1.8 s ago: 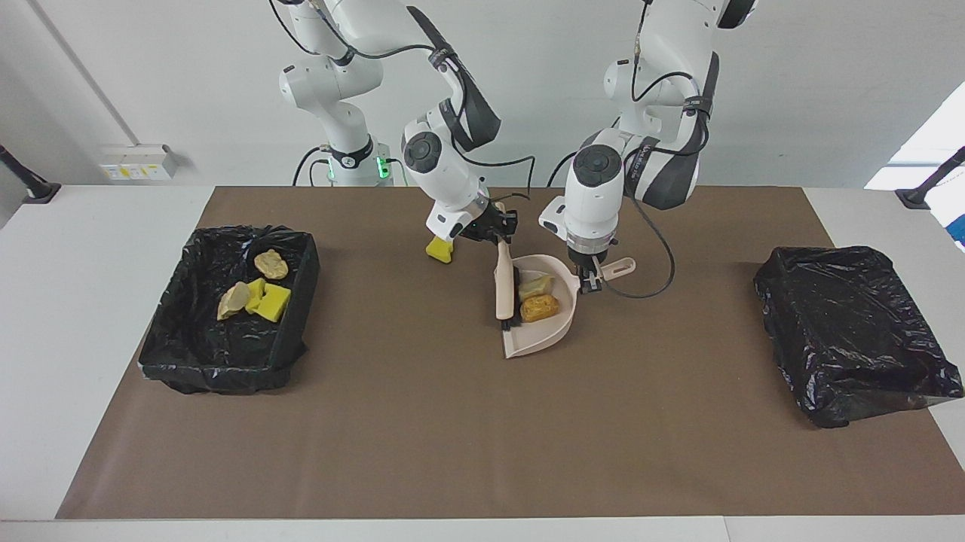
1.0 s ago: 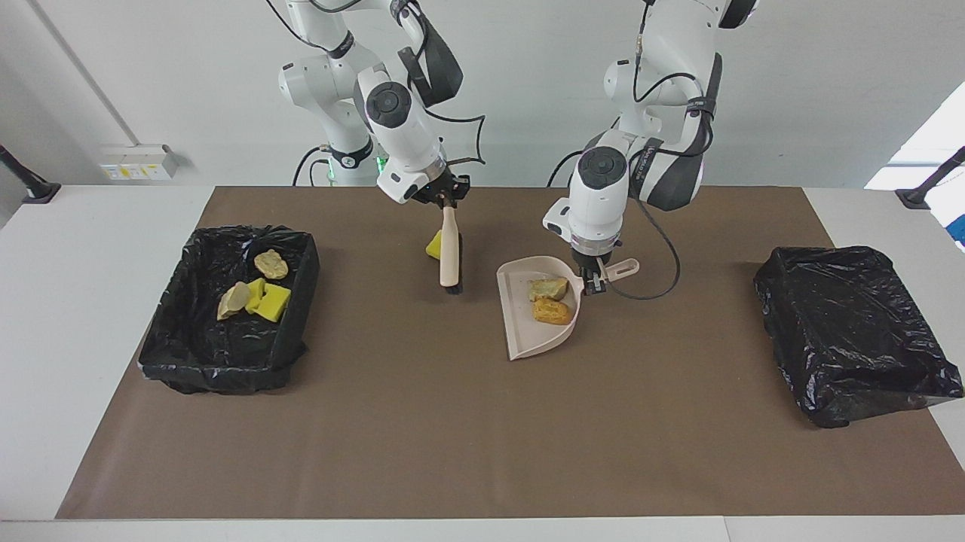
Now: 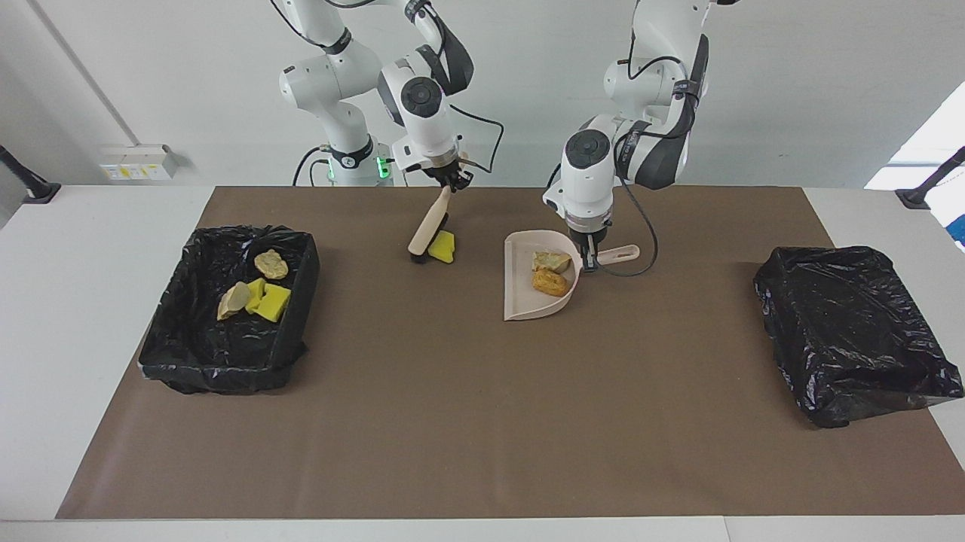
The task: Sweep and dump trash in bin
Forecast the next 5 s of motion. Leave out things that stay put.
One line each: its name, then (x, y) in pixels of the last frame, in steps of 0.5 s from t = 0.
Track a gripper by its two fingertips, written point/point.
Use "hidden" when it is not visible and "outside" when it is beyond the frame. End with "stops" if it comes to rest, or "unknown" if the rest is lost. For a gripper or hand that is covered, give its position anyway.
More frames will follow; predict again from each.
beige hand brush: (430, 223) (473, 242) (507, 250) (508, 245) (510, 246) (526, 256) (526, 267) (512, 275) (508, 278) (518, 280) (535, 283)
yellow sponge piece: (440, 248) (488, 261) (528, 265) (531, 261) (534, 262) (550, 269) (550, 276) (535, 285) (532, 288) (541, 292) (552, 300)
orange-brown nugget: (550, 282) (552, 282) (558, 282) (565, 284) stops
robot's right gripper: (446, 186)/(454, 190) (477, 214)/(486, 215) (507, 211)/(516, 209) (490, 211)/(499, 209) (494, 208)/(504, 206) (513, 217)/(523, 215) (503, 239)/(512, 237) (483, 244)/(492, 242) (491, 246)/(500, 244) (527, 254)/(538, 252) (525, 241)/(536, 240)

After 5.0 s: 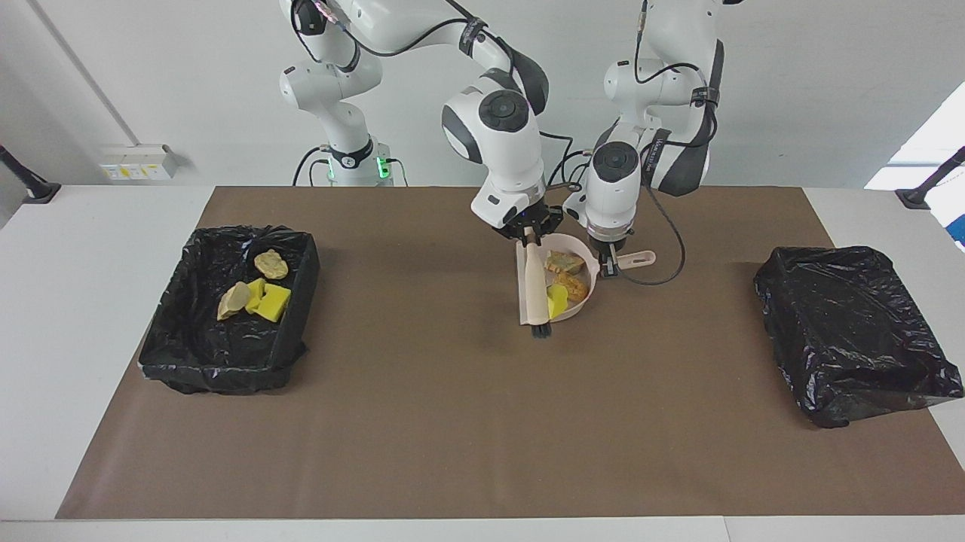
beige hand brush: (535, 285) (538, 262) (532, 265) (518, 270) (515, 269) (506, 267) (503, 264) (490, 259) (515, 241) (539, 229) (539, 228)
beige dustpan: (559, 277) (560, 277) (562, 277) (561, 280) (561, 282) (561, 282) (562, 282) (567, 282) (657, 268) (775, 263) (865, 272)
yellow sponge piece: (555, 300) (507, 304) (507, 304) (527, 289) (542, 283) (537, 285) (537, 285) (542, 285) (630, 271) (753, 267) (840, 276)
orange-brown nugget: (570, 288) (570, 288) (572, 288) (573, 290) (573, 291) (573, 291) (574, 291) (579, 292) (670, 279) (798, 271) (889, 278)
pale tan food scrap: (564, 262) (566, 263) (567, 264) (565, 266) (564, 267) (564, 267) (565, 267) (571, 267) (658, 252) (771, 244) (859, 251)
robot's left gripper: (602, 263)/(605, 275) (603, 263)/(605, 275) (605, 264)/(608, 276) (603, 264)/(607, 275) (603, 264)/(607, 275) (604, 264)/(607, 275) (604, 264)/(608, 275) (639, 265)/(642, 277) (733, 245)/(741, 257) (872, 238)/(883, 251) outside
robot's right gripper: (525, 243)/(537, 242) (528, 217)/(540, 215) (482, 235)/(493, 234) (493, 236)/(502, 234) (494, 232)/(504, 230) (487, 228)/(497, 226) (486, 218)/(497, 216) (478, 210)/(488, 209) (517, 199)/(527, 198) (526, 198)/(535, 197) (532, 197)/(541, 197)

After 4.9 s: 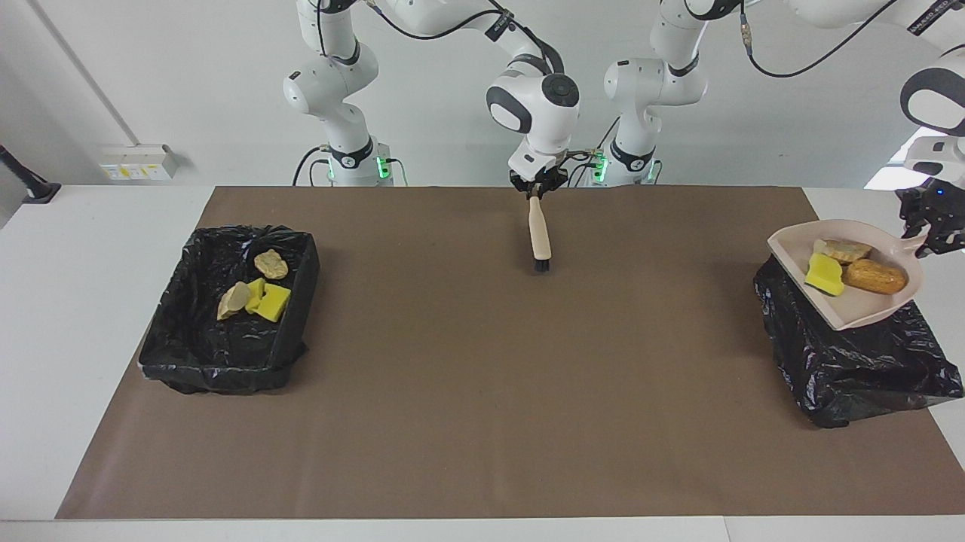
beige dustpan: (847, 271) (929, 276) (926, 263) (928, 265) (926, 269) (860, 283) (664, 336) (573, 358) (556, 358) (545, 371) (541, 375)
yellow sponge piece: (825, 274) (892, 283) (852, 294) (852, 291) (866, 288) hidden (867, 288) stops
orange-brown nugget: (874, 277) (930, 281) (814, 287) (802, 285) stops
pale tan food scrap: (843, 250) (914, 252) (884, 244) (853, 258) (810, 271) stops
robot's left gripper: (961, 254)/outside outside outside outside outside (856, 254)/(870, 266) (676, 286)/(691, 293) (564, 307)/(579, 309) (537, 320)/(551, 320) (527, 328)/(550, 329) (555, 313)/(600, 313)
robot's right gripper: (531, 197)/(540, 197) (525, 195)/(545, 195) (488, 221)/(527, 222) (417, 247)/(460, 239) (339, 250)/(388, 246) (278, 244)/(330, 243) (227, 221)/(280, 225) stops

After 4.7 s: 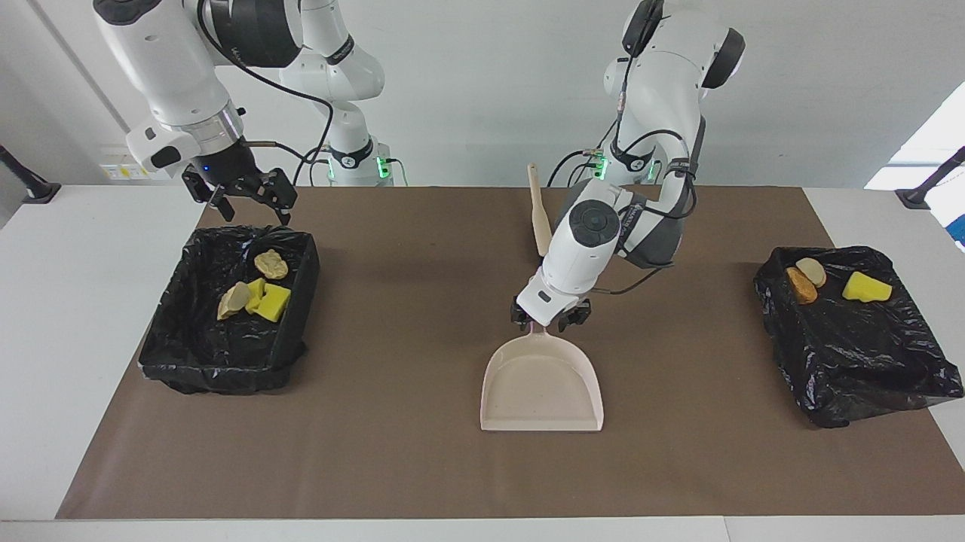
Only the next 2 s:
robot's left gripper: (525, 327)/(559, 328) (589, 298)/(636, 299) (680, 215)/(732, 218) (721, 171)/(776, 177) (722, 169)/(778, 175)

